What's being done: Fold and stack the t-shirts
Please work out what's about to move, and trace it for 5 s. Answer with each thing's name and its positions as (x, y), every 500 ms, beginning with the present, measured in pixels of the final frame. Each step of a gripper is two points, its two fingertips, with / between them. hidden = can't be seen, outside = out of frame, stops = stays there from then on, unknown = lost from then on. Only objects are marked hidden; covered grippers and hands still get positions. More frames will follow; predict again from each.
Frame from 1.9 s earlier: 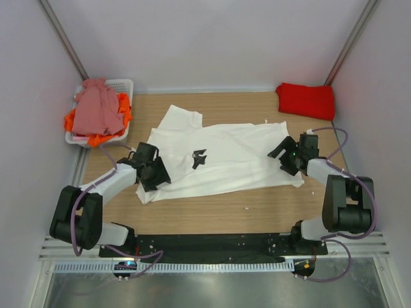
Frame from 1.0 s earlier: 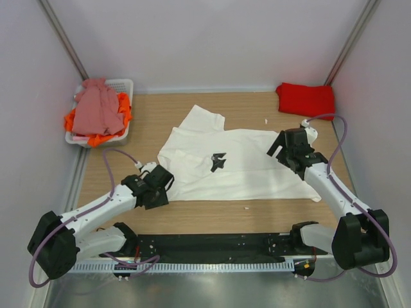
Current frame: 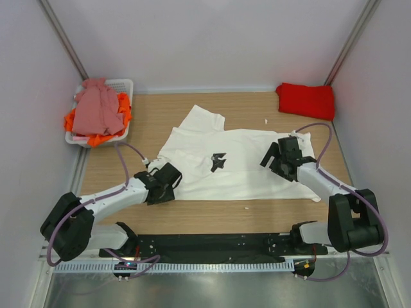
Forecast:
robot's left gripper: (155, 200)/(168, 197) (161, 195)/(161, 195) (150, 200)/(161, 199) (175, 195)/(181, 194) (174, 194)/(179, 194) (161, 183)/(180, 182) (182, 104)/(197, 100) (191, 108)/(204, 103) (201, 114)/(211, 111) (207, 117)/(207, 117) (197, 122)/(197, 122)
robot's right gripper: (263, 164)/(281, 174) (264, 159)/(278, 168) (265, 150)/(277, 160) (265, 150)/(277, 160) (268, 157)/(282, 171) (268, 169)/(284, 182) (256, 168)/(269, 175) (256, 161)/(268, 167) (256, 162)/(268, 168) (255, 163)/(267, 169) (262, 153)/(276, 163)

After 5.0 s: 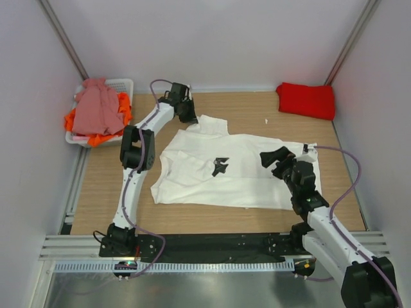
white t-shirt with black print: (234, 168) (226, 163) (223, 161) (223, 161) (224, 160) (225, 161) (227, 167) (228, 172) (229, 173) (229, 173) (231, 170)
robot's left gripper: (197, 122)/(197, 122) (176, 117)/(176, 117) (178, 112)/(178, 112) (179, 112)/(179, 112) (177, 108)/(177, 108) (173, 117)/(173, 117) (167, 134)/(168, 133) (163, 149)/(163, 149) (141, 177)/(163, 169) (167, 175)/(183, 171) (175, 174)/(188, 170)
robot's right gripper: (262, 153)/(276, 162) (296, 123)/(312, 137) (285, 124)/(300, 133) (291, 127)/(291, 127) (289, 124)/(289, 124) (294, 122)/(294, 122) (304, 131)/(305, 131) (303, 134)/(303, 134) (302, 134)/(315, 149) (268, 120)/(283, 127) (259, 146)/(274, 153)

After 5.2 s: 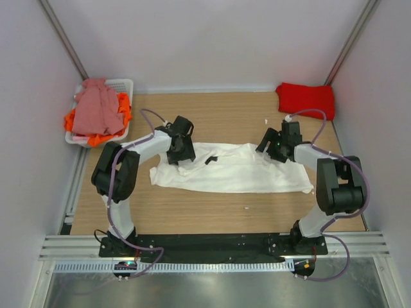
white t-shirt with black print: (232, 169) (198, 177) (195, 177) (194, 177) (196, 174) (203, 158) stops
robot's left gripper: (178, 164)/(191, 160) (199, 119)/(215, 113) (169, 91)/(189, 86) (161, 107)/(182, 104) (164, 106)/(183, 103) (168, 109)/(187, 105) (166, 111)/(184, 105) (159, 172)/(177, 163) (161, 198)/(178, 191) (166, 210)/(179, 204) (174, 214)/(176, 214)
robot's right gripper: (257, 151)/(271, 158) (198, 183)/(216, 187) (226, 139)/(244, 145) (218, 121)/(229, 124) (223, 117)/(224, 117) (226, 98)/(230, 100) (230, 105)/(247, 109) (230, 172)/(245, 176) (226, 206)/(239, 208) (226, 214)/(233, 215) (230, 216)/(232, 216)

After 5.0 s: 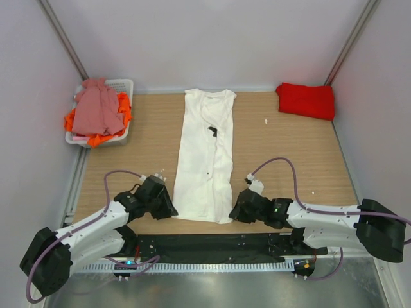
white t-shirt with black print: (205, 157) (208, 158) (210, 150) (209, 138) (209, 135) stops
robot's left gripper: (173, 214)/(177, 213) (182, 219)/(182, 219) (186, 199)/(186, 199) (183, 165)/(184, 165) (183, 143)/(183, 143) (185, 134)/(186, 133) (169, 122)/(189, 114) (164, 174)/(183, 167) (169, 176)/(187, 169) (175, 171)/(190, 164) (182, 169)/(190, 165)
robot's right gripper: (230, 215)/(232, 216) (236, 215)/(236, 215) (243, 196)/(243, 196) (245, 161)/(245, 161) (238, 131)/(238, 131) (233, 126)/(234, 126) (231, 110)/(249, 113) (237, 165)/(253, 170) (231, 167)/(244, 171) (229, 164)/(238, 167) (229, 164)/(235, 165)

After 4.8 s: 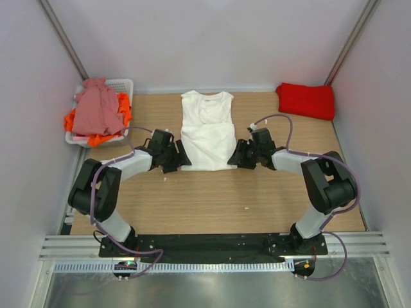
white t-shirt with black print: (208, 132) (209, 136) (211, 144) (217, 163) (217, 161) (216, 154) (215, 148) (215, 148) (215, 149) stops
robot's left gripper: (178, 169)/(191, 164) (187, 170)/(187, 170) (190, 184)/(190, 184) (191, 198)/(191, 197) (188, 160)/(189, 160) (189, 150)/(189, 150) (174, 130)/(191, 120) (187, 116)/(205, 110) (190, 168)/(206, 165) (198, 145)/(216, 144) (184, 149)/(203, 149)
robot's right gripper: (228, 163)/(237, 165) (232, 166)/(232, 166) (237, 178)/(237, 178) (250, 189)/(251, 189) (246, 161)/(246, 161) (243, 149)/(243, 149) (232, 102)/(250, 108) (235, 134)/(241, 136) (240, 164)/(243, 166) (242, 145)/(246, 147) (224, 162)/(226, 163)

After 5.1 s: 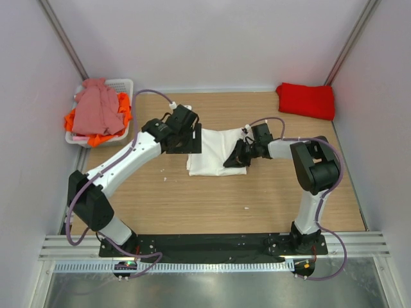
white t-shirt with black print: (217, 152) (217, 152) (217, 152) (217, 152) (216, 150) (216, 150) (215, 151) (215, 151) (214, 151) (215, 151) (234, 136)
robot's left gripper: (180, 151)/(198, 151) (176, 152)/(194, 151) (180, 142)/(197, 140) (193, 133)/(202, 132) (200, 129)/(200, 129) (186, 134)/(195, 131) (171, 138)/(189, 132) (185, 143)/(197, 137) (190, 142)/(198, 138) (181, 148)/(197, 140) (182, 172)/(202, 169)
robot's right gripper: (224, 165)/(225, 166) (224, 156)/(228, 158) (233, 145)/(246, 149) (241, 140)/(254, 145) (245, 142)/(259, 147) (242, 139)/(258, 146) (237, 135)/(250, 142) (230, 131)/(240, 137) (227, 137)/(231, 140) (228, 141)/(229, 142) (243, 119)/(244, 120)

